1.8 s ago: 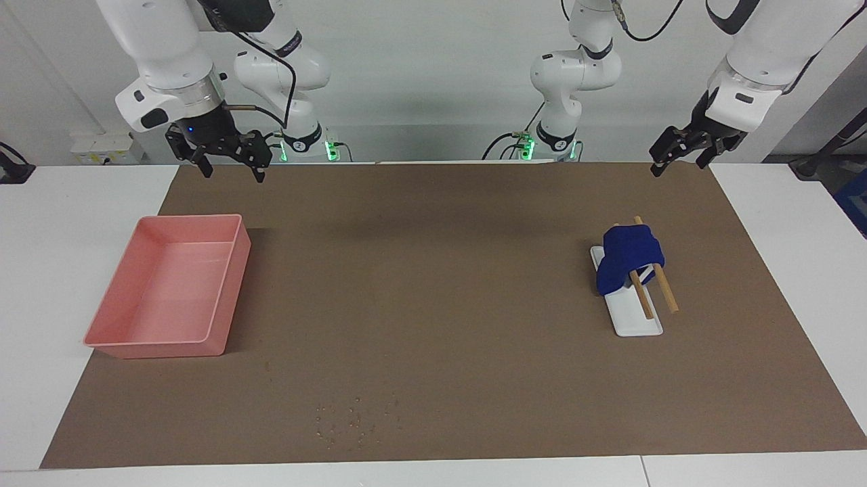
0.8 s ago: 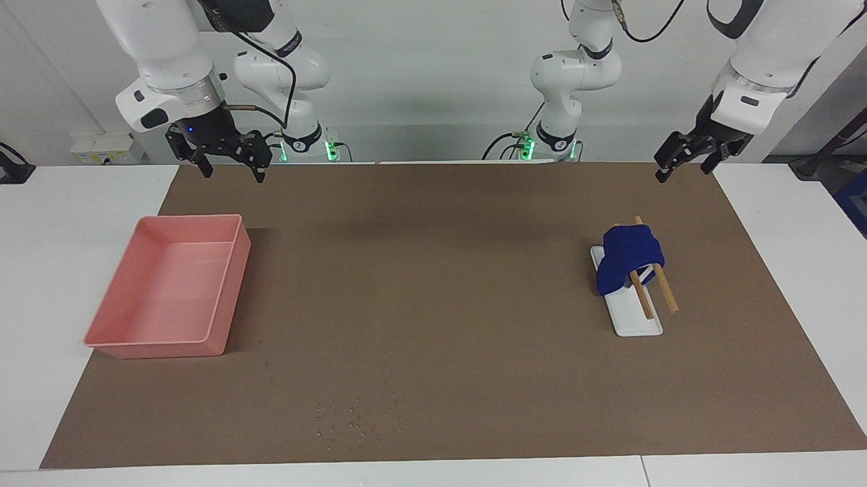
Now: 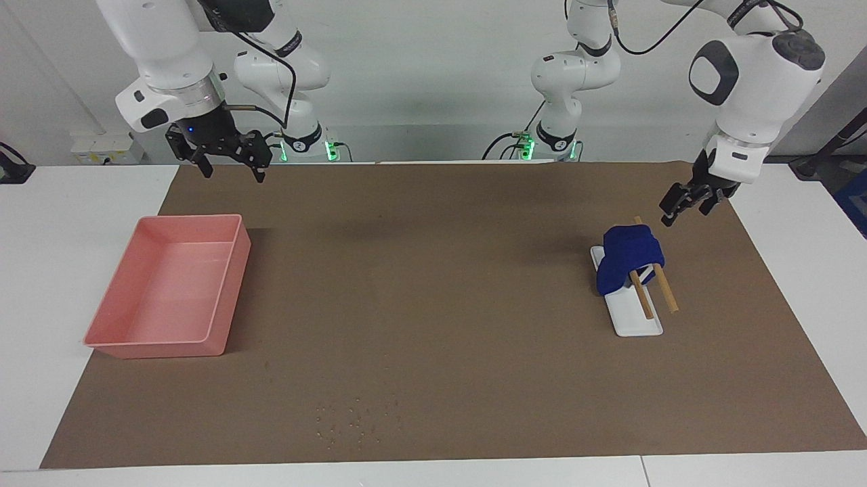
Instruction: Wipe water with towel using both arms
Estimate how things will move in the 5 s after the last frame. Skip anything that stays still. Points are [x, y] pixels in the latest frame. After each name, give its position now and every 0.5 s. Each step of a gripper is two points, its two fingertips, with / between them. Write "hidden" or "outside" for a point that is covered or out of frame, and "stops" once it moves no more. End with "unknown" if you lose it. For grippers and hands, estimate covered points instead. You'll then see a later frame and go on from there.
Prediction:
blue towel: [629, 254] [629, 254] [629, 254] [627, 254] [628, 254] [629, 254] [629, 255] [629, 253] [634, 247] [595, 234] [524, 217]
robot's left gripper: [669, 223]/[704, 212] [650, 246]/[682, 235] [637, 249]/[662, 239] [640, 247]/[651, 243] [636, 249]/[659, 240] [637, 249]/[654, 242] [646, 245]/[646, 245] [647, 237]/[648, 237] [653, 219]/[654, 218] [616, 193]/[617, 192] [537, 168]/[537, 167]
robot's right gripper: [212, 174]/[260, 178] [212, 174]/[260, 178] [212, 174]/[260, 178] [212, 174]/[260, 179] [212, 174]/[260, 179] [212, 174]/[260, 179] [212, 174]/[260, 179] [212, 174]/[260, 179] [212, 174]/[260, 179] [224, 174]/[266, 184] [307, 164]/[325, 186]

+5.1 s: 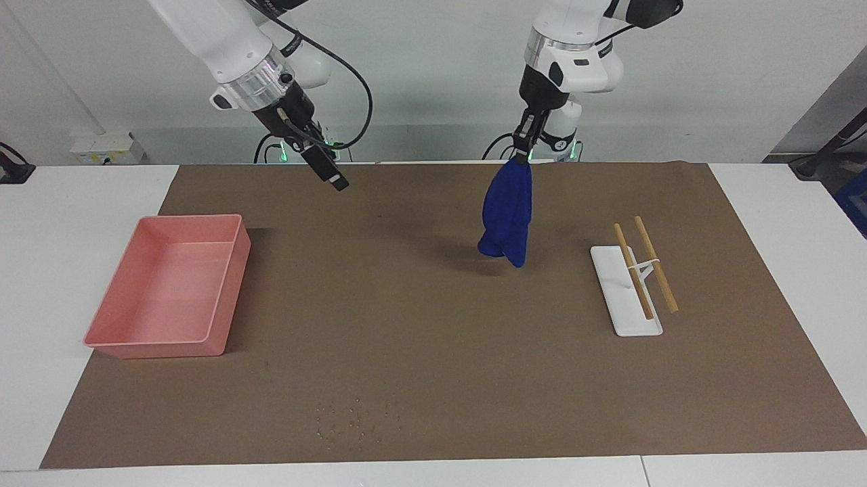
blue towel: [507, 214] [463, 205] [430, 177] [445, 178] [427, 200] [425, 199] [429, 190] [432, 186] [417, 198] [400, 224] [353, 349]
robot's left gripper: [521, 163]/[521, 163] [470, 144]/[470, 143] [436, 125]/[436, 125] [429, 120]/[428, 119] [432, 121]/[432, 121] [430, 120]/[430, 119] [430, 120]/[430, 119] [430, 121]/[430, 119] [474, 147]/[470, 133] [570, 177]/[580, 154] [617, 166]/[650, 149]
robot's right gripper: [334, 161]/[344, 187] [402, 159]/[397, 193] [437, 157]/[427, 195] [424, 152]/[422, 189] [406, 146]/[405, 184] [423, 149]/[421, 185] [441, 162]/[440, 180] [438, 170]/[438, 175] [425, 181]/[425, 185] [374, 247]/[374, 250] [361, 353]/[363, 356]

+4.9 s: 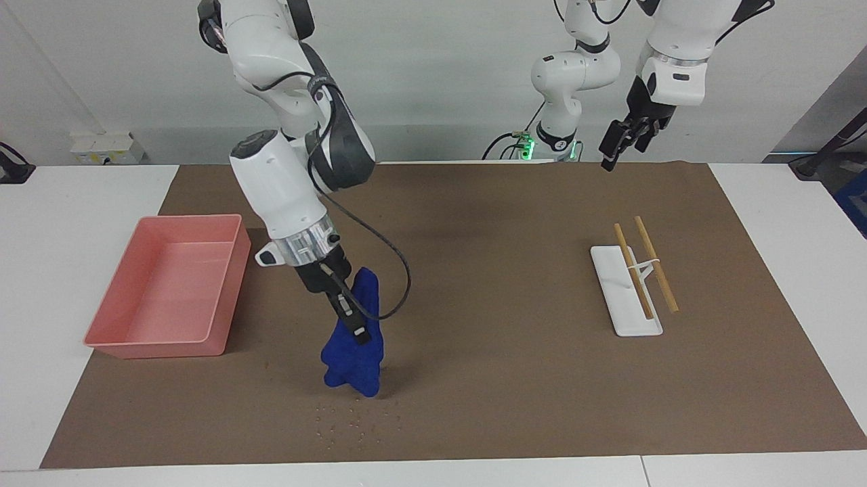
blue towel: [355, 341] [345, 391] [341, 377] [334, 326] [319, 273] [322, 264] [371, 264] [406, 252] [378, 234] [292, 220] [214, 225]
robot's left gripper: [609, 168]/[639, 150] [636, 161]/[674, 150] [648, 169]/[690, 161] [653, 179]/[694, 172] [650, 194]/[692, 187] [648, 195]/[689, 189] [644, 194]/[687, 189] stops
robot's right gripper: [363, 338]/[365, 341] [353, 382]/[356, 385] [340, 354]/[342, 357] [327, 304]/[330, 307] [309, 249]/[312, 252] [315, 245]/[319, 247] [386, 245]/[389, 247] [420, 233]/[424, 236] [392, 222]/[395, 224] [277, 203]/[280, 205] [192, 209]/[196, 211]

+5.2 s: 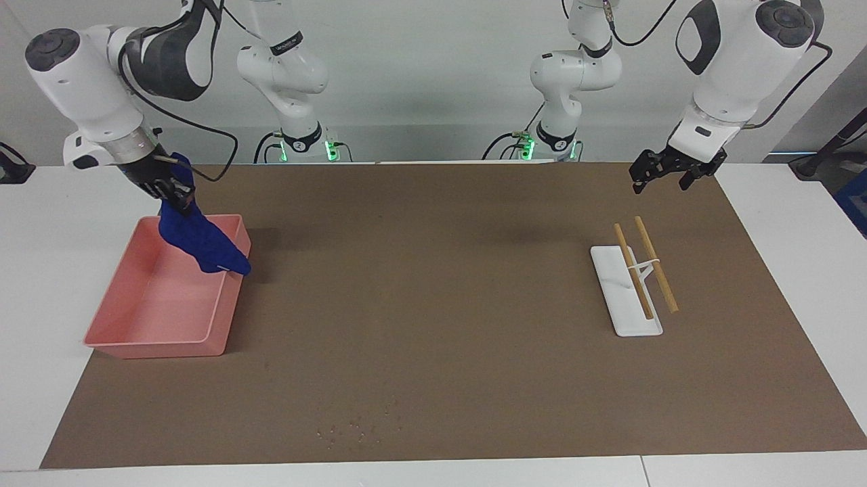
blue towel: [198, 230] [190, 248] [188, 255] [191, 259] stops
robot's right gripper: [175, 216]/[179, 217] [172, 237]/[177, 238] [175, 240]/[182, 241] [153, 234]/[185, 240] [154, 208]/[199, 213] [201, 186]/[250, 191] [226, 173]/[276, 177] [217, 163]/[266, 167] [210, 165]/[259, 170] stops

